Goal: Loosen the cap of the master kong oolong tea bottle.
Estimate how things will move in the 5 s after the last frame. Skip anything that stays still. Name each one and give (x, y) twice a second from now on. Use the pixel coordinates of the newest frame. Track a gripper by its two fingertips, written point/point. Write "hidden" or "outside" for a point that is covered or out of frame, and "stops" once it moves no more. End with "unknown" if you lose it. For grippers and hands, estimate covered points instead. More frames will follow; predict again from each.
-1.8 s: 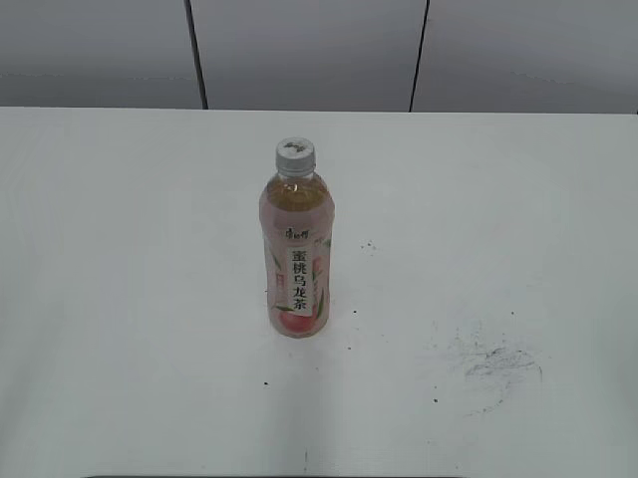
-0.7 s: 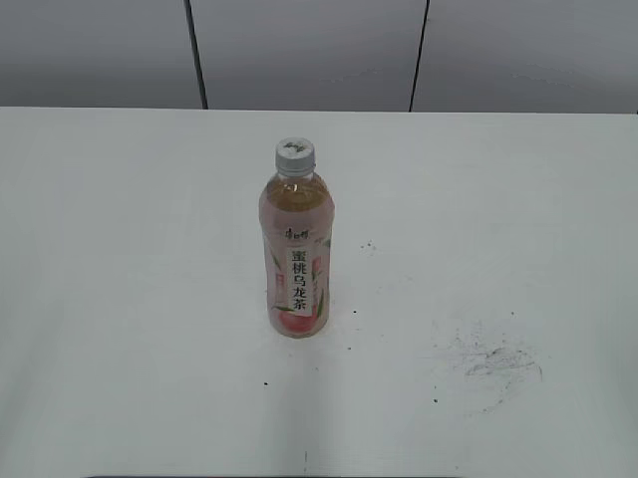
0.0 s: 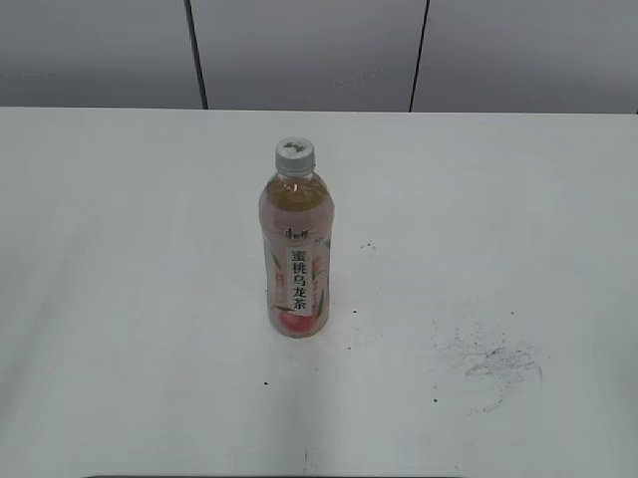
robot's left gripper: outside outside (1, 41)/(46, 41) (114, 122)/(161, 134) (188, 168)/(222, 198) (220, 196)/(249, 233) (266, 168)/(295, 205) (317, 174)/(344, 211) (324, 184)/(346, 211) stops

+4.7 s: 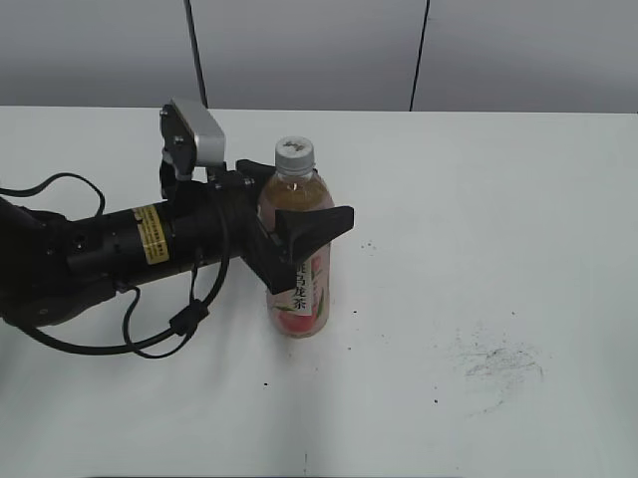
robot's right gripper: outside outside (628, 139)/outside (450, 66)/(489, 47) (299, 60)/(351, 51) (270, 130)/(321, 120) (263, 150)/(313, 139) (270, 154)/(317, 142) (278, 154)/(307, 147) (278, 158)/(302, 145) (283, 162)/(294, 141)

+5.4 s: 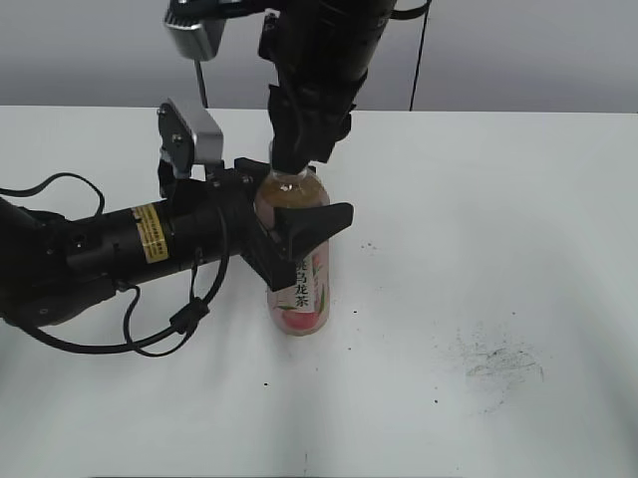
white bottle cap: (289, 155) (290, 157) (291, 159) (293, 160) (295, 160) (297, 163) stops
robot's left gripper: (323, 181)/(345, 208) (325, 184)/(347, 212) (327, 185)/(348, 214) (329, 188)/(350, 218) stops
robot's right gripper: (288, 164)/(288, 139) (299, 163)/(276, 140) (304, 161)/(276, 142) (292, 171)/(308, 126) (267, 162)/(300, 146) (283, 178)/(315, 160) (292, 177)/(312, 159) (304, 183)/(295, 157) (316, 178)/(282, 162) (327, 184)/(293, 145) (276, 193)/(298, 155)

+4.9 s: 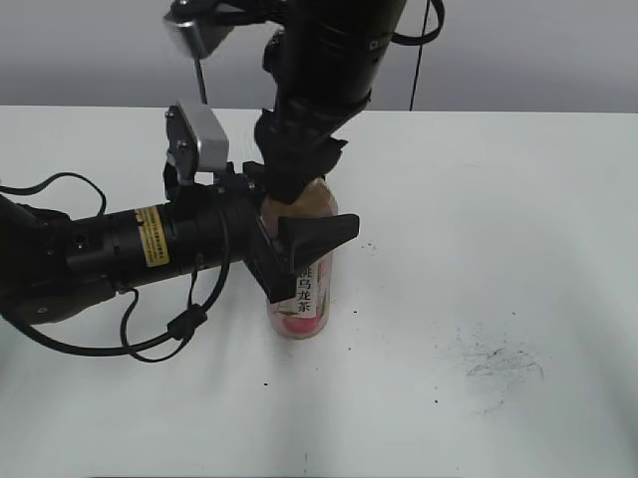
robot's right gripper: (287, 192)/(302, 151) (270, 170)/(310, 145) (291, 161)/(313, 146) (300, 164)/(307, 141) (305, 157)/(294, 146) (308, 159)/(289, 146) (297, 173)/(301, 131) (276, 161)/(321, 142) (274, 173)/(317, 158) (284, 174)/(309, 160) (297, 182)/(291, 156)

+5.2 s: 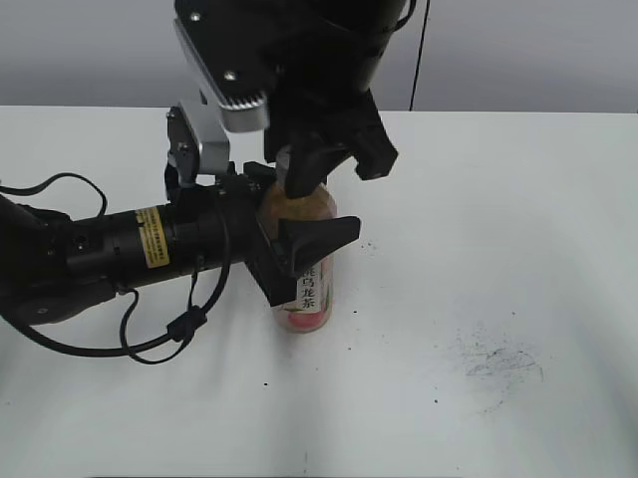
robot's right gripper: (297, 185)/(278, 160) (295, 179)/(276, 175) (300, 179)/(274, 163) (260, 181)/(275, 137) (266, 157)/(318, 137) (269, 172)/(318, 153) (285, 177)/(308, 161) (297, 184)/(292, 158) (303, 186)/(278, 163) (301, 188)/(279, 161) (277, 194)/(295, 152)

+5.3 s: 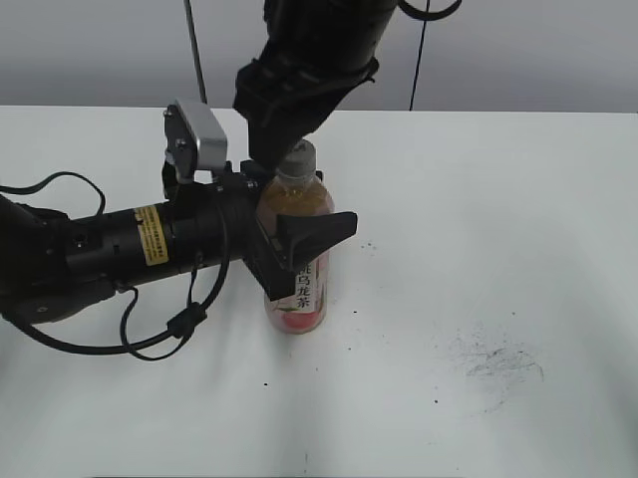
white bottle cap: (296, 157) (296, 157) (296, 157) (296, 158) (296, 159) (297, 158) (296, 153) (294, 146) (361, 99) (427, 186) (477, 284)
robot's right gripper: (269, 160)/(300, 128) (278, 151)/(315, 125) (284, 167)/(312, 147) (292, 168)/(303, 146) (306, 169)/(289, 144) (313, 158)/(279, 150) (308, 152)/(276, 155) (302, 140)/(272, 147) (361, 104)/(328, 98) (482, 213)/(465, 195) (470, 296)/(461, 279)

